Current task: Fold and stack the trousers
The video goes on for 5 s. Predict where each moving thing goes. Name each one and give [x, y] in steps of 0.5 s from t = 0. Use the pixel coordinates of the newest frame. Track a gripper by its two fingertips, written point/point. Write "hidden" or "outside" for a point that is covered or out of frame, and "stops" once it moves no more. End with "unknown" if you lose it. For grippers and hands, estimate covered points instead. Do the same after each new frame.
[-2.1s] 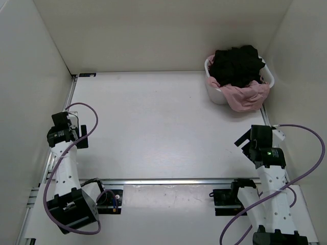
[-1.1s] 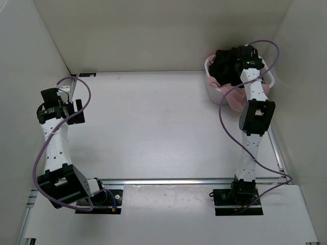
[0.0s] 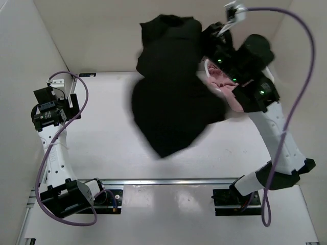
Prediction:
black trousers: [174, 90] [172, 120] [171, 125] [171, 124] [170, 120] [168, 108] [157, 93] [172, 106] [182, 132] [186, 132] [177, 131]
robot's left gripper: [57, 115]/[76, 113] [53, 115]/[73, 113] [58, 114]/[77, 113] [63, 120]/[81, 119] [64, 121]/[82, 121] [63, 121]/[82, 121] [60, 107]/[79, 108] [109, 117]/[121, 128] [130, 138]/[137, 151] [147, 134]/[147, 134] [109, 101]/[109, 101]
robot's right gripper: [177, 37]/[177, 37] [164, 107]/[165, 107] [185, 89]/[201, 90] [176, 140]/[190, 137] [180, 132]/[180, 132] [156, 102]/[156, 102] [137, 46]/[137, 46] [214, 73]/[214, 73] [225, 115]/[225, 115] [235, 123]/[235, 123] [258, 121]/[258, 121]

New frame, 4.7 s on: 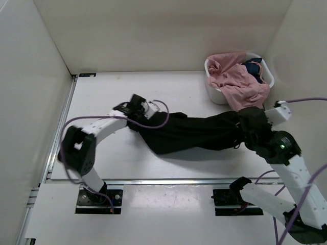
black trousers: [188, 132] [169, 130] [148, 126] [147, 126] [147, 126] [149, 119] [154, 123] [155, 126] [155, 127] [155, 127] [158, 122]
robot's left gripper: [137, 126]/[137, 126] [101, 107]/[101, 107] [89, 87]/[103, 94] [59, 137]/[76, 138] [62, 151]/[75, 148] [50, 144]/[50, 144] [39, 130]/[39, 130] [66, 139]/[73, 140] [72, 121]/[79, 121] [78, 124]/[79, 124] [74, 117]/[74, 117]
robot's right gripper: [246, 120]/[246, 120] [251, 113]/[251, 113] [215, 98]/[230, 105] [219, 125]/[229, 132] [216, 128]/[218, 129] [242, 119]/[242, 119] [254, 122]/[254, 122] [248, 129]/[248, 129] [248, 136]/[248, 136] [250, 137]/[250, 137] [250, 136]/[250, 136]

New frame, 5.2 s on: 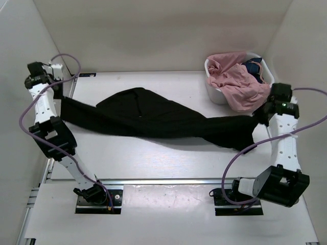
black trousers: [159, 119] [166, 126] [170, 143] [170, 143] [170, 143] [169, 143] [167, 137] [154, 127] [160, 145] [153, 128] [156, 132]
robot's left gripper: [63, 98]/[63, 98] [49, 142]/[49, 142] [56, 169]/[56, 169] [59, 182]/[63, 182] [48, 160]/[57, 159] [59, 163]/[59, 163] [43, 135]/[43, 135] [38, 130]/[38, 130] [54, 164]/[54, 164] [40, 119]/[40, 119] [54, 155]/[54, 155]
robot's right gripper: [257, 119]/[257, 119] [254, 148]/[254, 148] [251, 165]/[251, 165] [253, 166]/[253, 166] [254, 164]/[254, 164] [254, 164]/[254, 164] [255, 164]/[255, 164] [267, 148]/[267, 148] [255, 165]/[255, 165] [262, 128]/[262, 128] [257, 152]/[257, 152]

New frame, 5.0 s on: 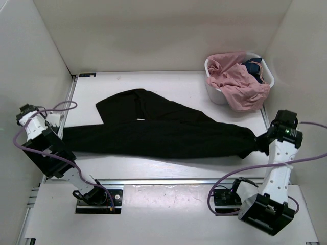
black trousers: [156, 131] [160, 144] [161, 148] [161, 148] [161, 148] [160, 148] [156, 147] stops
robot's left gripper: [53, 150]/[53, 150] [56, 175]/[56, 175] [41, 175]/[50, 176] [46, 159]/[55, 159] [60, 161]/[61, 161] [56, 156]/[56, 156] [56, 138]/[56, 138] [61, 143]/[66, 142] [55, 140]/[64, 140] [75, 119]/[85, 122] [89, 103]/[101, 103]
robot's right gripper: [258, 148]/[258, 148] [248, 173]/[248, 173] [259, 160]/[265, 175] [260, 154]/[264, 161] [257, 155]/[261, 162] [257, 159]/[260, 164] [255, 163]/[258, 166] [261, 152]/[268, 164] [254, 162]/[261, 174] [268, 135]/[275, 147] [251, 125]/[259, 136]

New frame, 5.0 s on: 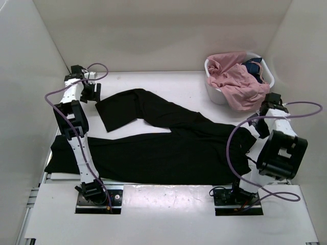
robot's left gripper: [89, 102]/[100, 103] [102, 100]/[103, 100] [85, 93]/[85, 93] [82, 101]/[82, 101] [80, 93]/[92, 97] [78, 109]/[82, 108] [87, 113]/[90, 112] [89, 114]/[91, 113] [87, 116]/[90, 115] [87, 113]/[87, 113] [40, 116]/[40, 116]
robot's right gripper: [251, 126]/[260, 137] [249, 134]/[250, 136] [264, 121]/[264, 121] [262, 121]/[262, 121] [258, 125]/[258, 125] [254, 126]/[254, 126] [253, 126]/[253, 126] [254, 122]/[254, 122] [254, 122]/[254, 122] [258, 118]/[258, 118] [268, 121]/[268, 121]

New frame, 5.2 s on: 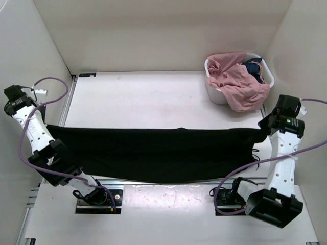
black trousers: [155, 153] [155, 156] [155, 157] [155, 157] [150, 154] [150, 155] [150, 155] [152, 157] [153, 160] stops
robot's left gripper: [40, 127]/[40, 127] [41, 156]/[41, 156] [44, 164]/[44, 164] [36, 129]/[36, 129] [46, 120]/[46, 120] [45, 142]/[45, 142] [45, 142]/[45, 142] [39, 149]/[39, 149] [31, 152]/[31, 152] [48, 178]/[48, 178] [44, 178]/[44, 178]
robot's right gripper: [264, 128]/[264, 128] [250, 161]/[250, 161] [249, 172]/[250, 172] [252, 165]/[252, 165] [263, 141]/[263, 141] [226, 152]/[235, 160] [225, 165]/[234, 175] [235, 172]/[235, 172] [246, 163]/[246, 163] [247, 168]/[247, 168] [249, 169]/[249, 169]

